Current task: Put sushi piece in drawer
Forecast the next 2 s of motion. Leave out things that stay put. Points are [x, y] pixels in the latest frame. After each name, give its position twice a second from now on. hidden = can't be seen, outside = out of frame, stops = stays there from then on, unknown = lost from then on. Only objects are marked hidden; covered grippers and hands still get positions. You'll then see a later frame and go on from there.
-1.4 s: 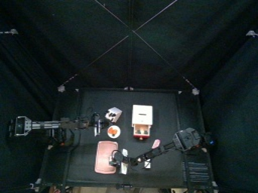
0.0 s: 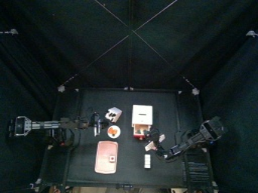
sushi roll piece: [145, 137] [145, 136] [144, 135] [141, 131] [139, 128]

